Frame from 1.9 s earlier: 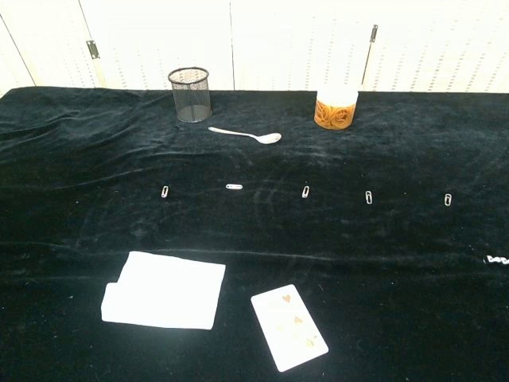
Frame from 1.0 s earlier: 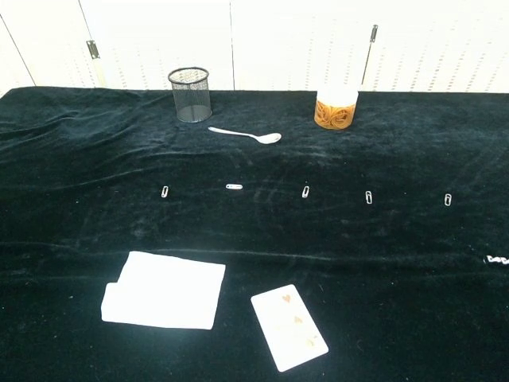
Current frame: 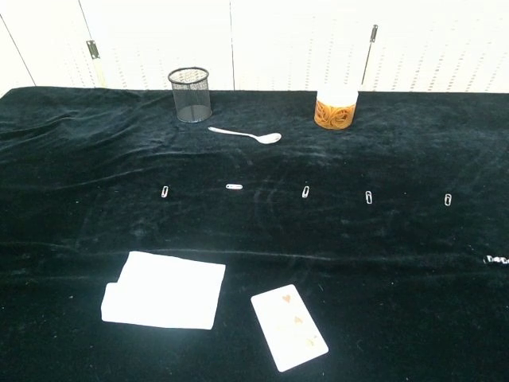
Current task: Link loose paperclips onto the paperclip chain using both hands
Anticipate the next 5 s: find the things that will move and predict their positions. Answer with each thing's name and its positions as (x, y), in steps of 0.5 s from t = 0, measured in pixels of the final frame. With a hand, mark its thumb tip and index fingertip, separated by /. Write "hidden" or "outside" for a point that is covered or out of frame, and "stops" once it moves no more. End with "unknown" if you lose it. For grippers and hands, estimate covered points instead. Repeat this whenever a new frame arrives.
silver beaded magnetic chain: (504, 261) (504, 260) (503, 257) (501, 240) (481, 197) (410, 173) (396, 177) (396, 182) (380, 188) (336, 210) (305, 228)
silver paperclip: (368, 197) (368, 197) (368, 197) (368, 197) (368, 197) (368, 197) (368, 197) (368, 195) (355, 198) (311, 218) (281, 238)
right robot hand: outside outside outside outside (487, 189)/(484, 179) (419, 176)/(416, 166) (404, 179)/(402, 170) (404, 184)/(401, 174) (388, 190)/(385, 181) (344, 212)/(341, 203) (314, 228)/(308, 220)

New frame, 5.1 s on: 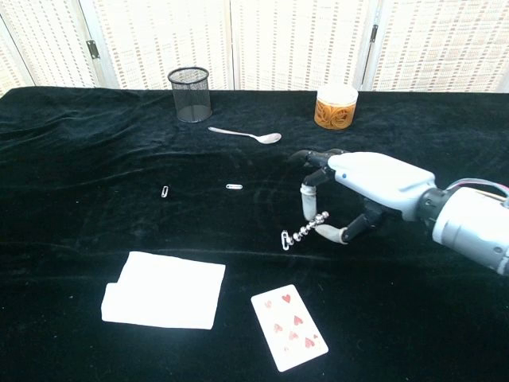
silver beaded magnetic chain: (308, 228) (321, 243) (321, 243) (321, 243) (321, 243) (321, 243) (321, 243) (321, 243) (320, 242) (316, 237) (309, 228)
left robot hand: outside outside outside (87, 254)/(125, 187) (228, 237)/(242, 204) (297, 255)/(309, 224) (308, 254)/(317, 230) (309, 253)/(315, 238) (308, 251)/(312, 240) (304, 241)/(305, 235) (298, 232)/(299, 226)
right robot hand: (317, 228)/(310, 219) (367, 236)/(318, 166) outside outside outside outside outside outside outside outside outside

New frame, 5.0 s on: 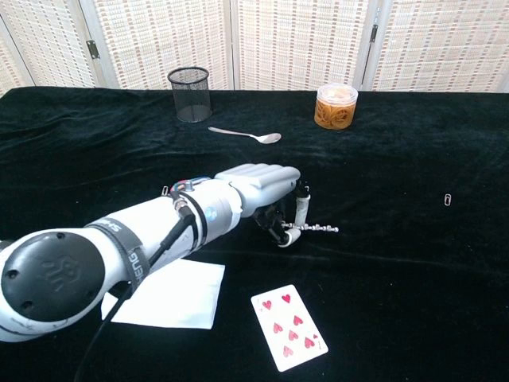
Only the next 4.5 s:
silver beaded magnetic chain: (309, 228) (275, 181) (251, 173) (247, 177) (245, 173) (204, 157) (138, 162) (97, 162) (77, 164) (85, 186)
silver paperclip: hidden hidden hidden hidden hidden hidden (86, 171) (70, 169) (52, 173) (64, 196)
silver paperclip: hidden (234, 187) (234, 187) (234, 186) (232, 180) (192, 166) (127, 172) (85, 172) (67, 174) (74, 197)
left robot hand: (298, 232)/(299, 226) (265, 186)/(266, 181) (242, 177)/(243, 172) (238, 181)/(238, 177) (236, 177)/(237, 172) (195, 163)/(196, 157) (128, 169)/(130, 163) (87, 170)/(88, 164) (68, 172)/(70, 166) (66, 197)/(66, 141)

